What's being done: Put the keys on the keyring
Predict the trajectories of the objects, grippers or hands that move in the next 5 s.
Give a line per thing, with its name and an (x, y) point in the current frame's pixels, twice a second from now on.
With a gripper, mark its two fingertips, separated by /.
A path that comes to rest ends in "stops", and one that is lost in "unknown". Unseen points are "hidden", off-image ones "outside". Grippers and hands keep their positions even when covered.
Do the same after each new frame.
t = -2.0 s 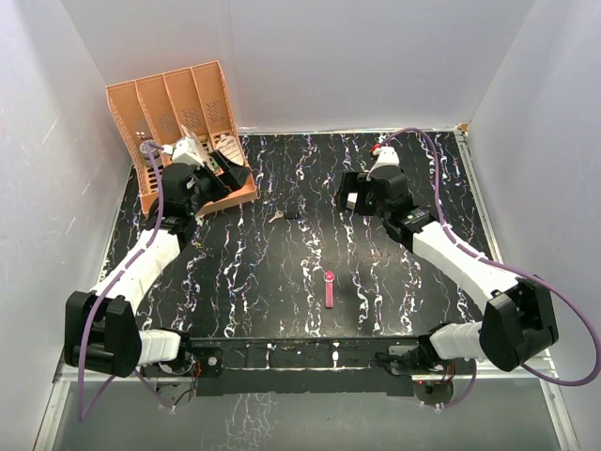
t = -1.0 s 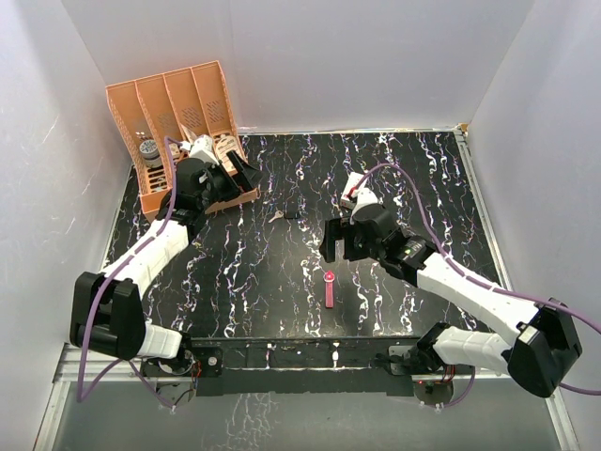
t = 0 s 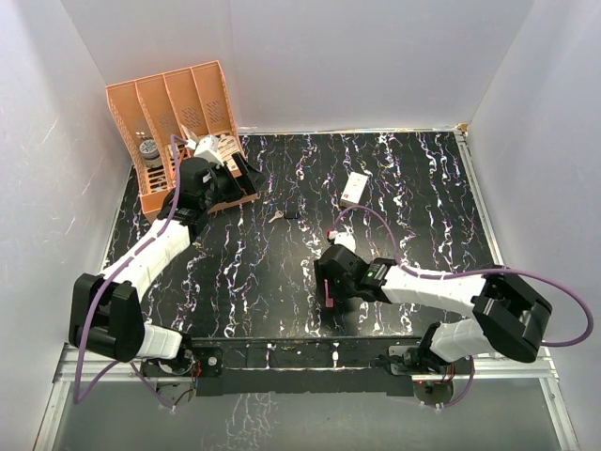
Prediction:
pink strap keyring: (329, 288) (329, 288) hidden (318, 212) (314, 218) (310, 216) (307, 213) (306, 206) (310, 192) stops
robot's left gripper: (242, 184)/(266, 176) (242, 184)/(266, 176) (244, 189)/(268, 180) (243, 190)/(267, 182) (242, 190)/(266, 182) (263, 183)/(279, 181) (287, 190)/(307, 194) (279, 192)/(301, 196) (267, 198)/(292, 199) (257, 187)/(284, 187) (260, 184)/(286, 187)
robot's right gripper: (318, 293)/(338, 291) (324, 294)/(333, 293) (317, 266)/(319, 266) (317, 216)/(318, 217) (313, 222)/(314, 221) (307, 223)/(309, 223) (301, 210)/(302, 210) (304, 207)/(305, 206) (310, 193)/(311, 192) (313, 193)/(314, 192) (315, 194)/(316, 194)

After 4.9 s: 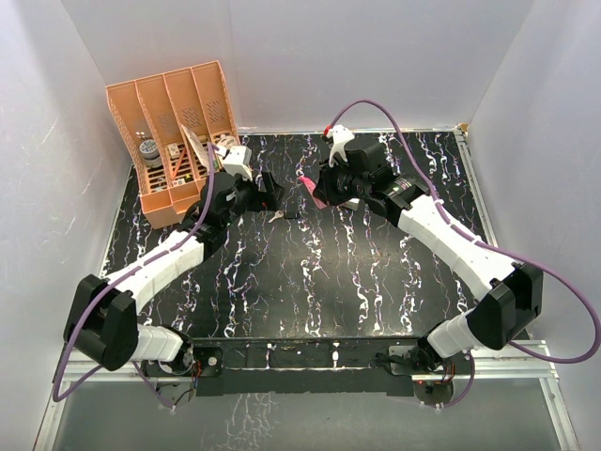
pink strap keyring: (312, 191) (315, 195) (308, 192) (308, 198) (305, 199) (306, 199) (308, 199) (306, 191) (296, 171) (277, 157) (265, 149)
robot's left gripper: (258, 185)/(285, 188) (263, 184)/(289, 191) (266, 188)/(288, 202) (270, 176)/(292, 198) (282, 179)/(299, 204) (295, 180)/(305, 198) (308, 194)/(309, 196) (307, 192)/(308, 193) (291, 173)/(292, 174) (271, 156)/(273, 157) (274, 157)/(275, 157)
robot's right gripper: (314, 193)/(315, 193) (315, 197)/(316, 196) (309, 194)/(310, 193) (306, 198)/(308, 198) (306, 201)/(307, 201) (305, 200)/(306, 199) (306, 202)/(307, 201) (304, 193)/(312, 190) (319, 158)/(339, 153) (309, 172)/(326, 169) (297, 160)/(314, 157)

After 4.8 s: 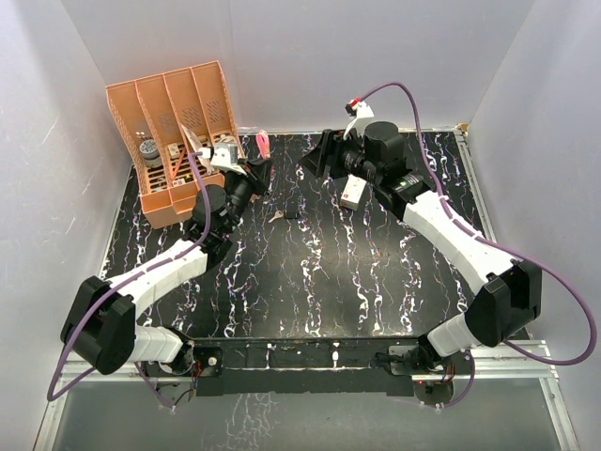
pink strap keyring: (264, 148) (269, 151) (271, 152) (256, 147) (240, 147) (235, 149) stops
robot's left gripper: (271, 157)/(272, 157) (278, 160)/(280, 160) (277, 162)/(278, 162) (263, 160)/(265, 160) (245, 154)/(247, 154) (242, 159)/(243, 159) stops
robot's right gripper: (300, 160)/(317, 158) (294, 162)/(311, 159) (295, 161)/(313, 158) (297, 173)/(316, 171) (289, 208)/(303, 206) (284, 207)/(292, 206) (281, 210)/(289, 208) (280, 211)/(286, 210) stops

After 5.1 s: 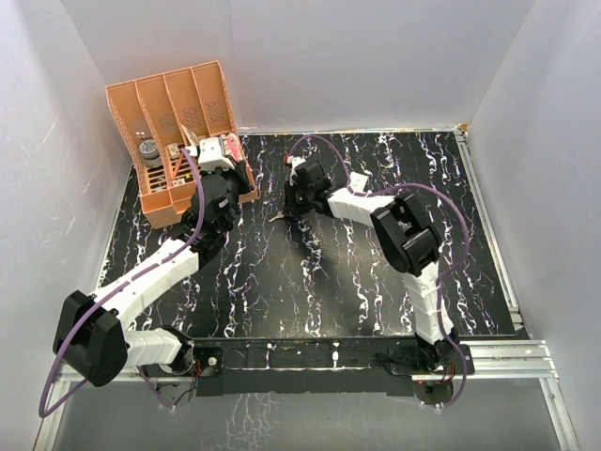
pink strap keyring: (234, 150) (238, 149) (239, 146) (245, 145) (251, 146) (257, 148) (262, 151) stops
key with black fob: (285, 216) (293, 193) (295, 204) (287, 205) (282, 202) (280, 197) (278, 193) (279, 190) stops
robot's left gripper: (240, 160)/(242, 160) (245, 160)/(246, 160) (248, 156)/(249, 156) (255, 151)/(256, 151) (260, 152)/(261, 151) (266, 158)/(267, 158) (272, 157)/(273, 157) stops
robot's right gripper: (284, 212)/(284, 212) (291, 182)/(291, 182) (291, 197)/(291, 196) (283, 195)/(283, 195) (278, 191)/(278, 191) (276, 185)/(276, 185) (277, 181)/(278, 181) stops

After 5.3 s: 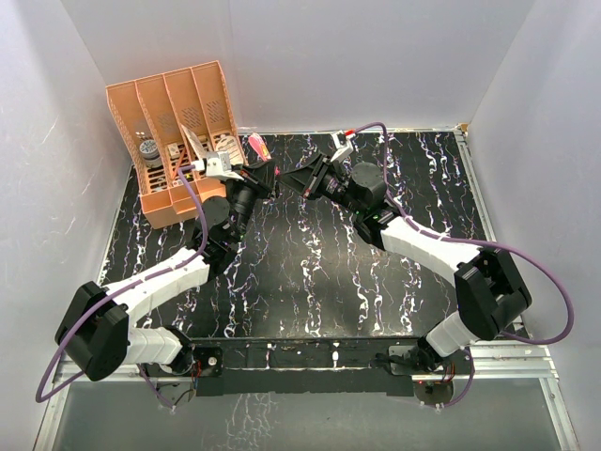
pink strap keyring: (263, 151) (262, 151) (260, 152) (258, 154) (257, 155) (268, 157) (274, 160) stops
key with black fob: (277, 188) (276, 188) (274, 189) (280, 191) (287, 193) (293, 192) (299, 196) (297, 200) (294, 201) stops
robot's left gripper: (273, 158)/(274, 157) (272, 158)/(273, 157) (271, 158)/(272, 158) (270, 158)/(271, 158) (265, 160)/(267, 159) (279, 162)/(281, 162) (284, 165)/(285, 165) (282, 166)/(284, 166) (283, 166)/(285, 166) stops
robot's right gripper: (277, 176)/(277, 176) (277, 176)/(277, 176) (276, 177)/(276, 177) (277, 180)/(277, 181) (289, 181)/(289, 181) (294, 179)/(294, 179) (300, 185)/(300, 185) (298, 188)/(298, 188) stops

